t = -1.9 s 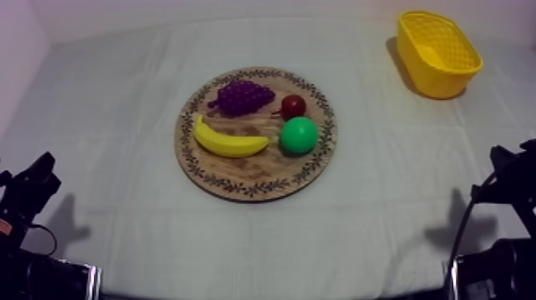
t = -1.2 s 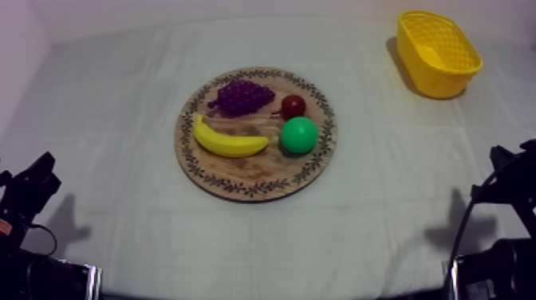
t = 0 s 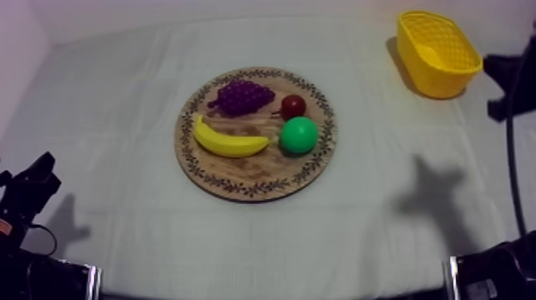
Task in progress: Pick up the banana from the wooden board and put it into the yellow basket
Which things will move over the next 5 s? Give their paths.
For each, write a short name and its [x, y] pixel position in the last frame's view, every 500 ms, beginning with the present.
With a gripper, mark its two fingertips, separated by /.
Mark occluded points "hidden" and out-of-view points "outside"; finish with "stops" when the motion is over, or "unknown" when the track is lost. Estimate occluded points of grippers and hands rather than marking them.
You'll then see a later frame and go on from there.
yellow banana: [229, 142] [229, 142] [229, 142] [229, 142] [229, 142] [229, 142] [229, 142] [230, 142] [233, 133] [237, 108] hidden
robot's right gripper: [486, 68]/[486, 68] [374, 12]/[375, 10] [260, 94]/[261, 89] [235, 130]/[248, 88] [230, 150]/[242, 90] [221, 150]/[234, 99] [214, 160]/[227, 115] [221, 160]/[230, 127] [227, 150]/[231, 134] [230, 106]/[237, 89] [284, 9]/outside

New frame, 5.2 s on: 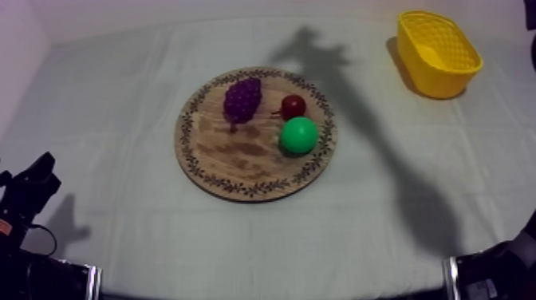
yellow banana: hidden hidden hidden [442, 42] [438, 54] [436, 61] stops
robot's right gripper: outside outside [436, 13]/[448, 9] [435, 43]/[448, 38] [426, 49]/[441, 44] [445, 35]/[448, 35] [489, 22]/[490, 22] [503, 80]/[503, 79] [499, 138]/[500, 138] [491, 157]/[492, 157] [492, 152]/[492, 152]

